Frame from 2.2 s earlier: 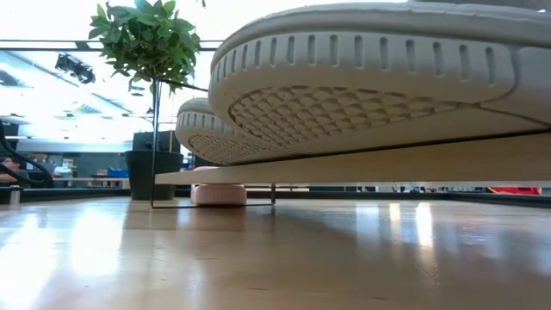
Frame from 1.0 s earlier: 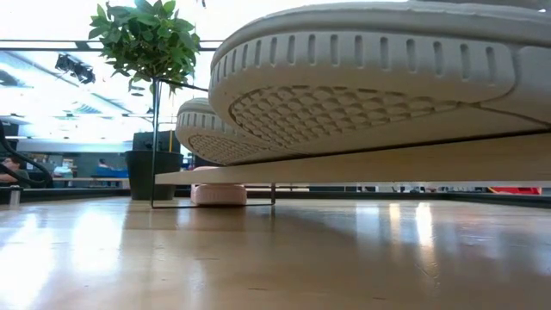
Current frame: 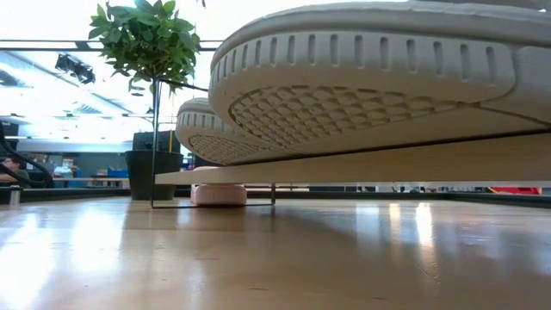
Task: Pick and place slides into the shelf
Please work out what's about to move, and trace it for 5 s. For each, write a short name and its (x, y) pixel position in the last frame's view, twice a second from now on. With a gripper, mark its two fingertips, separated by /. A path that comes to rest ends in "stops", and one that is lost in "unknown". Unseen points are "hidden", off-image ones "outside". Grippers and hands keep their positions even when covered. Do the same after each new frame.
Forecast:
pink slide sandal: hidden hidden hidden (337, 39) (349, 49) (359, 59) (356, 65) (368, 97) (384, 139) (377, 133) hidden
black robot gripper: outside outside outside outside outside outside outside (353, 70)/(378, 67) (367, 108)/(393, 106) (350, 100)/(376, 97) (329, 99)/(354, 96)

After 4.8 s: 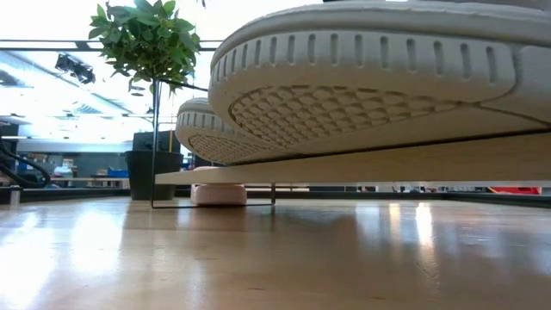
pink slide sandal: hidden hidden (316, 144) (310, 152) (298, 148) (287, 144) (280, 142) hidden hidden hidden hidden
pink slide sandal: (219, 188) (219, 188) (219, 188) (219, 188) (213, 188) (208, 188) (204, 188) stops
wooden shelf with black frame: (355, 162) (355, 162) (355, 162) (355, 162) (350, 162) (346, 161) (343, 161) stops
white slide sandal: (381, 76) (381, 76) (381, 76) (381, 76) (378, 74) (375, 72) (372, 71) stops
white slide sandal: (251, 131) (251, 131) (251, 131) (251, 131) (244, 129) (237, 128) (231, 126) (229, 126) stops
black robot gripper: (336, 95)/(362, 92) (318, 105)/(343, 103) (301, 115)/(327, 113) (293, 122)/(319, 120) (281, 120)/(307, 117) (270, 117)/(295, 114) (261, 112)/(286, 108) (256, 102)/(281, 99) (251, 92)/(276, 89) stops

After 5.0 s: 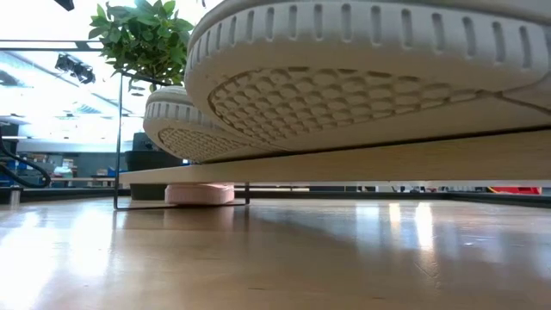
black robot gripper: (250, 90)/(275, 87) (250, 90)/(275, 87) (250, 87)/(275, 83) (250, 84)/(275, 80) (249, 82)/(274, 78) (244, 81)/(269, 77) (240, 78)/(266, 75) (238, 76)/(264, 73) (237, 60)/(263, 57) (229, 40)/(255, 36) (220, 22)/(246, 16)

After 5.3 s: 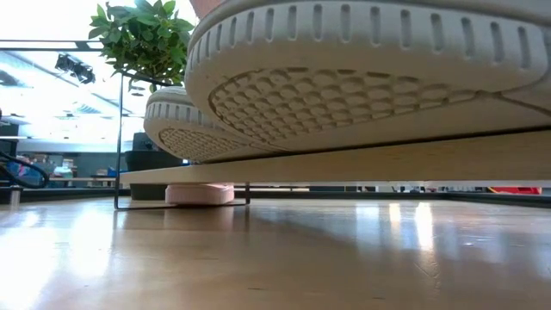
pink slide sandal: (231, 26) (220, 26) (219, 33) (218, 40) (217, 53) (214, 66) (201, 88) (185, 112) (174, 130) (170, 138) (165, 145)
black robot gripper: (215, 10)/(241, 3) (202, 10)/(229, 2) (199, 18)/(226, 7) (196, 26)/(224, 12) (199, 53)/(225, 38) (197, 75)/(221, 58) (183, 100)/(205, 84) (161, 126)/(184, 109) (142, 146)/(169, 125) (126, 155)/(163, 133) (108, 165)/(154, 147)

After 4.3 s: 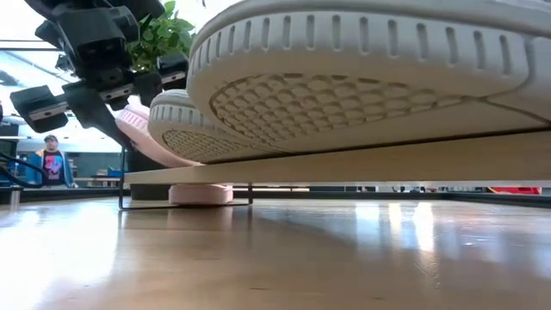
pink slide sandal: (172, 135) (167, 143) (162, 150) stops
white slide sandal: (369, 73) (368, 74) (368, 74) (361, 78) (354, 81) stops
white slide sandal: (228, 127) (228, 127) (227, 127) (219, 129) (210, 131) stops
black robot gripper: (133, 151)/(167, 127) (115, 161)/(158, 141) (97, 171)/(148, 155) (114, 126)/(153, 108) (131, 81)/(157, 61) outside (331, 82)/(370, 77) (327, 116)/(370, 112) (320, 140)/(363, 136) (317, 153)/(360, 149) (315, 157)/(358, 153)

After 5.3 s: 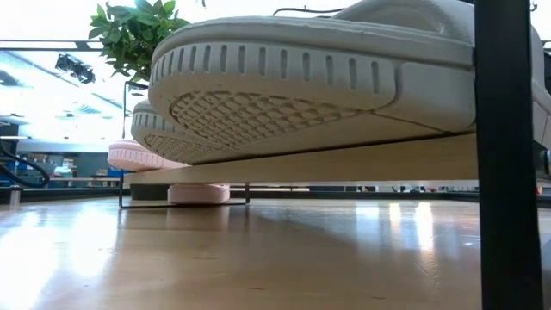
black robot gripper: (314, 159)/(357, 155) (311, 148)/(354, 144) (309, 136)/(352, 132) (306, 125)/(349, 121) (284, 114)/(327, 110) (263, 103)/(306, 99) (263, 114)/(306, 110) (263, 125)/(306, 121) (263, 135)/(306, 130) (263, 141)/(306, 137) (263, 147)/(306, 143)

